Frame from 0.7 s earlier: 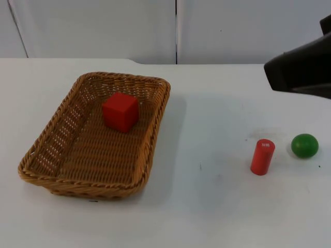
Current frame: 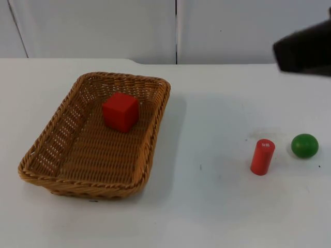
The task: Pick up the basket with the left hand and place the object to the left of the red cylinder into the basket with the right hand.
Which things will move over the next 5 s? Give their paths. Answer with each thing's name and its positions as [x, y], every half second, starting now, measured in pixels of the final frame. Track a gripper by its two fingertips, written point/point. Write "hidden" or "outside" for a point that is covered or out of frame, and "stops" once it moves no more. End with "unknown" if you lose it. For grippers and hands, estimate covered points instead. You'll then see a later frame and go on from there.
robot's right gripper: [306, 39]/outside outside outside outside outside outside outside stops

